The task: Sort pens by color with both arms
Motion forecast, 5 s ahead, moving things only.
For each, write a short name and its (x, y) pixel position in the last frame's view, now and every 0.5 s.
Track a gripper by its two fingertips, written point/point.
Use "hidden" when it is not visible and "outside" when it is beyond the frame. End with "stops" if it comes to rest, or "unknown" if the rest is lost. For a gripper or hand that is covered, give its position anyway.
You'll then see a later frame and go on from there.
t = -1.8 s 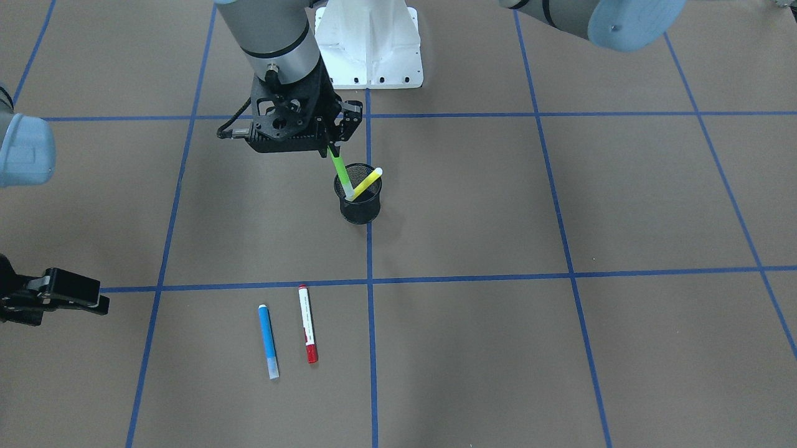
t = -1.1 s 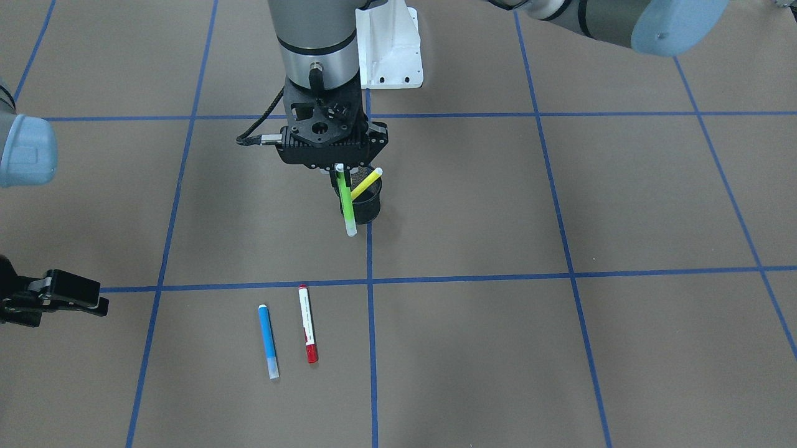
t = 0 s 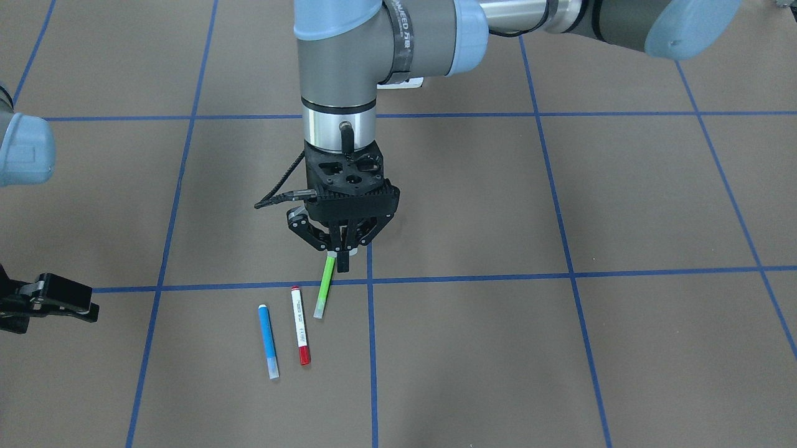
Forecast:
robot's left gripper: (342, 268)/(341, 268) (358, 268)/(345, 270) (411, 222)/(351, 229) (510, 206)/(449, 204) (584, 211)/(523, 203) (629, 215)/(566, 202) (631, 209)/(568, 195) stops
robot's right gripper: (94, 315)/(29, 326) (97, 315)/(32, 325) (131, 296)/(69, 303) (218, 251)/(162, 248) (324, 197)/(269, 186) (390, 180)/(342, 161) (394, 184)/(352, 165) (392, 176)/(360, 162) (388, 177)/(361, 165) (385, 179)/(362, 169) (382, 178)/(367, 171)

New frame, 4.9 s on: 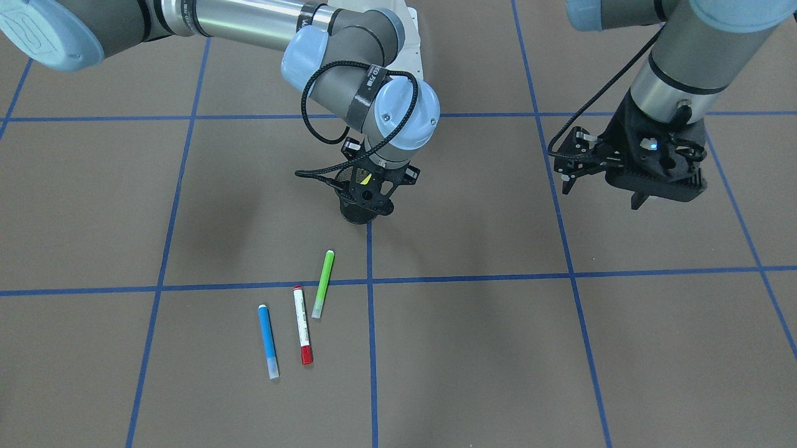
yellow marker: (361, 188) (363, 187) (369, 187) (366, 194) (365, 223) (364, 254) (363, 277) (362, 284) (362, 291) stops
robot's left gripper: (630, 205)/(566, 190) (629, 205)/(566, 190) (629, 205)/(566, 190) (629, 204)/(566, 190) (624, 202)/(562, 188) (624, 203)/(562, 188) (624, 206)/(562, 192) (624, 208)/(562, 195) (624, 210)/(563, 197) (630, 211)/(568, 198) (707, 223)/(642, 209)
robot's right gripper: (383, 178)/(366, 171) (380, 175)/(373, 172) (385, 176)/(376, 172) (384, 172)/(375, 169) (376, 167)/(366, 164) (370, 211)/(359, 209) (371, 262)/(361, 262) (369, 269)/(360, 269) (381, 272)/(350, 272) (372, 291)/(316, 293) (275, 320)/(213, 328)

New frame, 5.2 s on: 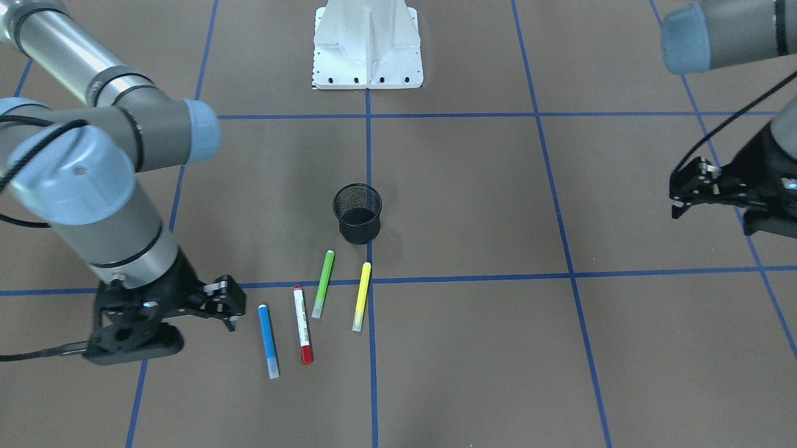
robot's left gripper: (759, 233)/(691, 216) outside outside outside outside outside stops
robot's right gripper: (215, 328)/(150, 339) (44, 330)/outside outside outside outside outside outside stops

